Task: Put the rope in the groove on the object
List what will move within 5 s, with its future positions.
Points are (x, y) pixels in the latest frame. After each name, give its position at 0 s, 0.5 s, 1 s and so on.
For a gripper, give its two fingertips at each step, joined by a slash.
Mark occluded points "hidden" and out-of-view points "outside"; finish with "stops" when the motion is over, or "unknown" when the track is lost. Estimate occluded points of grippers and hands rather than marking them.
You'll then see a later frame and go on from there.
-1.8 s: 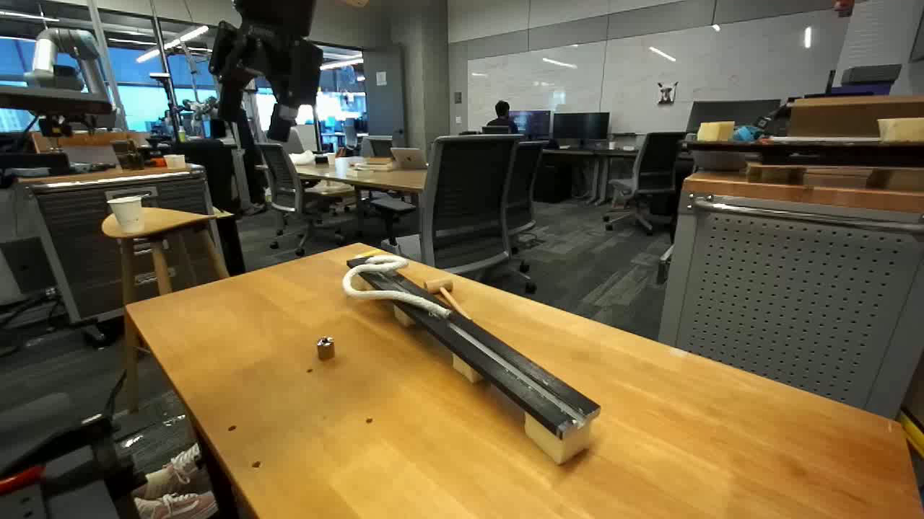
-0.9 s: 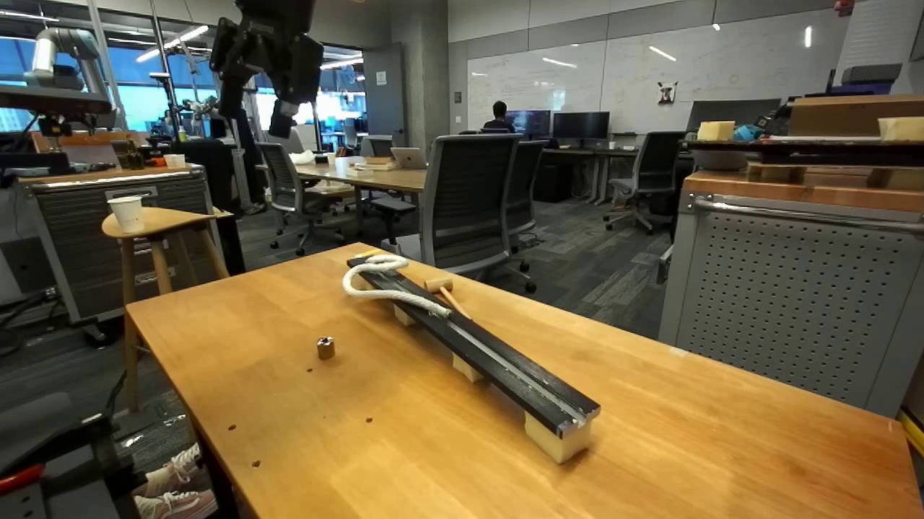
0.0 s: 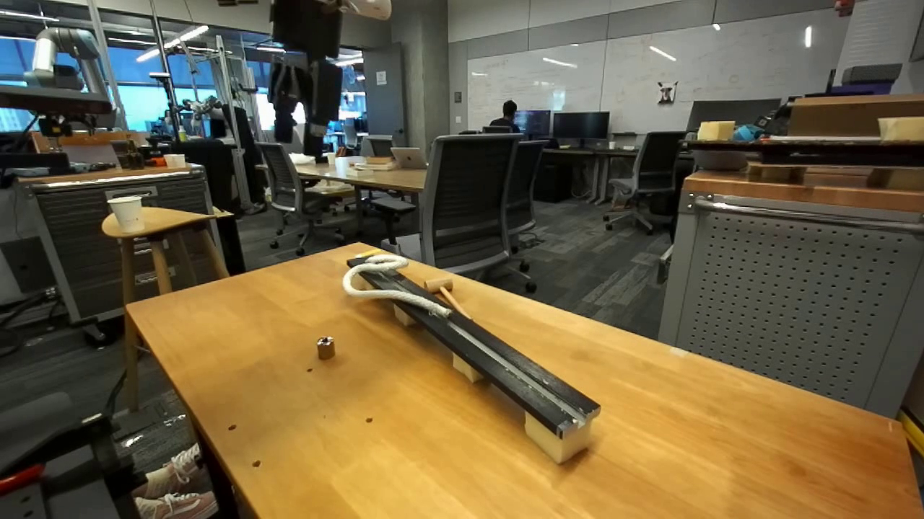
white rope: (384, 287) (384, 287) (384, 287) (384, 287) (384, 287) (384, 287) (384, 287) (384, 287) (388, 291) (393, 297) (398, 303)
gripper: (311, 155)/(282, 143) (353, 188)/(345, 177) (397, 213)/(405, 200) (423, 240)/(440, 227) (421, 261)/(442, 247) (415, 279)/(439, 264) (408, 300)/(434, 286) (409, 312)/(431, 300) (419, 309)/(426, 305) (424, 306)/(427, 304) (449, 315)/(453, 313)

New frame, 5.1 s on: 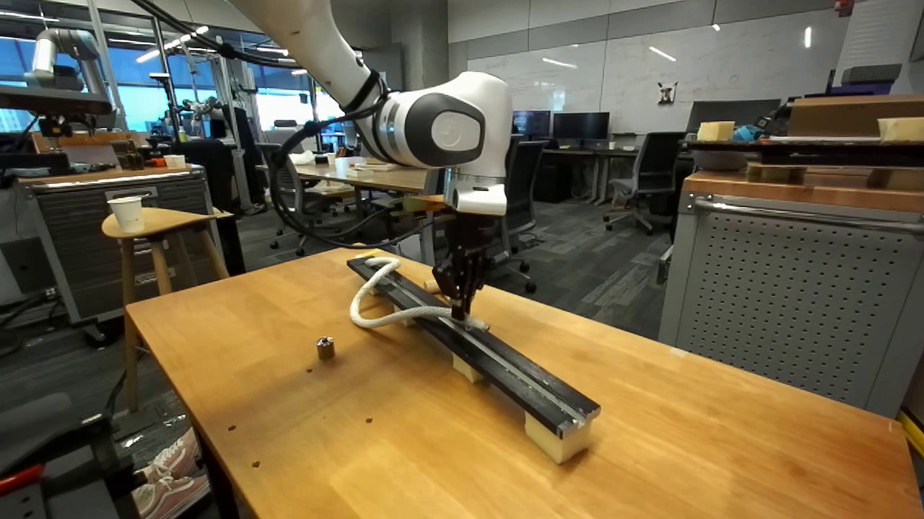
white rope: (400, 304) (422, 312) (443, 320) (463, 327) (463, 327) (463, 330) stops
gripper: (459, 319)/(462, 317) (491, 338)/(495, 337) (519, 364)/(524, 362) (533, 378)/(539, 377) (533, 377)/(539, 376) (530, 384)/(536, 382) (539, 386)/(544, 384) (540, 389)/(544, 386) (537, 393)/(551, 384) (527, 406)/(565, 380) (531, 398)/(572, 368)

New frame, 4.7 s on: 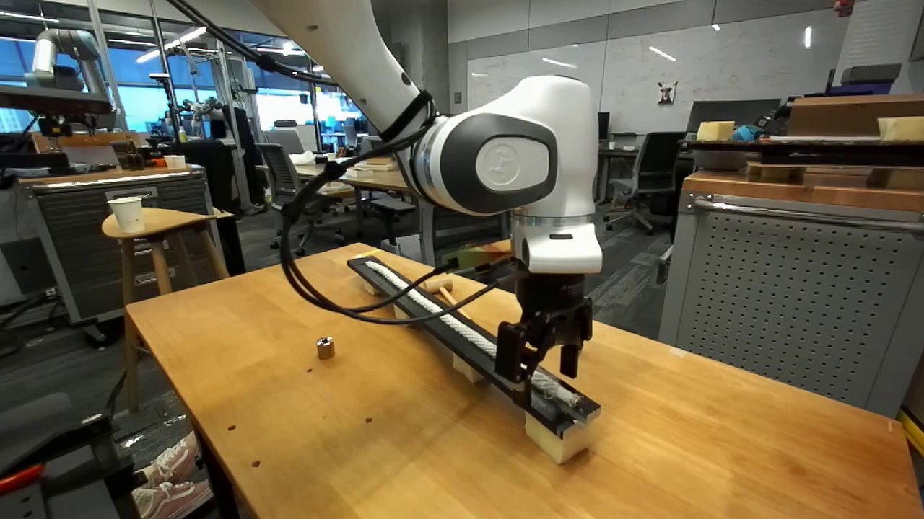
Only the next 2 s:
gripper: (525, 407)/(568, 378) (537, 374)/(573, 342) (529, 278)/(547, 249) (504, 243)/(512, 217) (501, 240)/(507, 214)

